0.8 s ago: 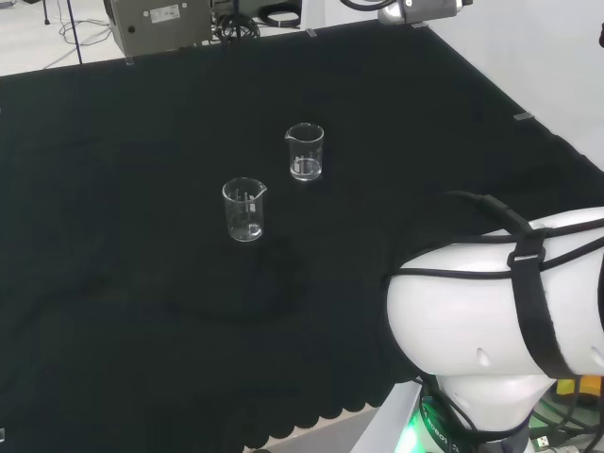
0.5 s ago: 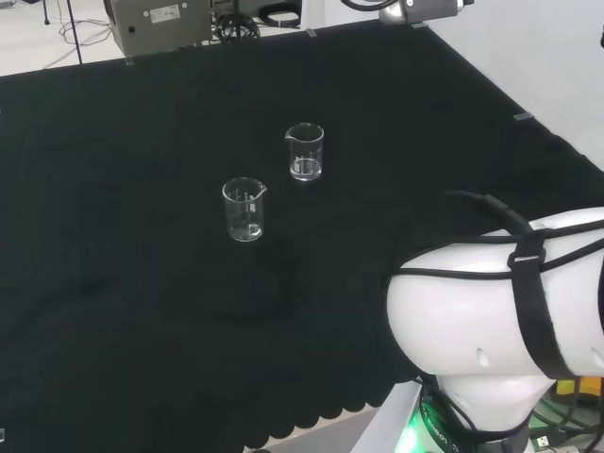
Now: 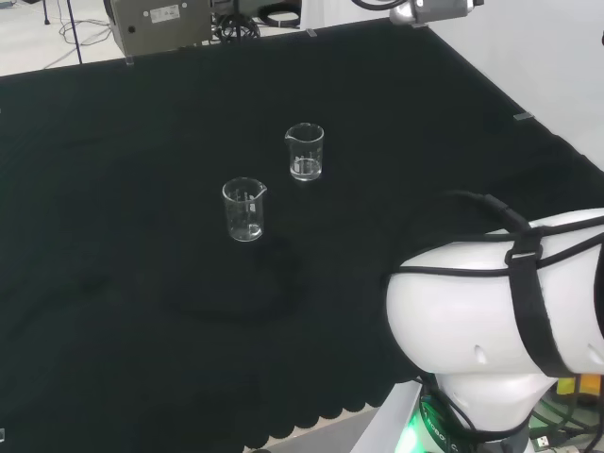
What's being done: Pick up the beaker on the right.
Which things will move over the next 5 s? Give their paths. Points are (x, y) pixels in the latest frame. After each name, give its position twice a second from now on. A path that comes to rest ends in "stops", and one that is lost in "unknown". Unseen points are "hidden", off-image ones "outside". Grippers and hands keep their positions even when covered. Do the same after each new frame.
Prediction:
robot's hand: outside outside outside (337, 39) (333, 43) (345, 101) (330, 121) (327, 126) (317, 136) (301, 145) (298, 146)

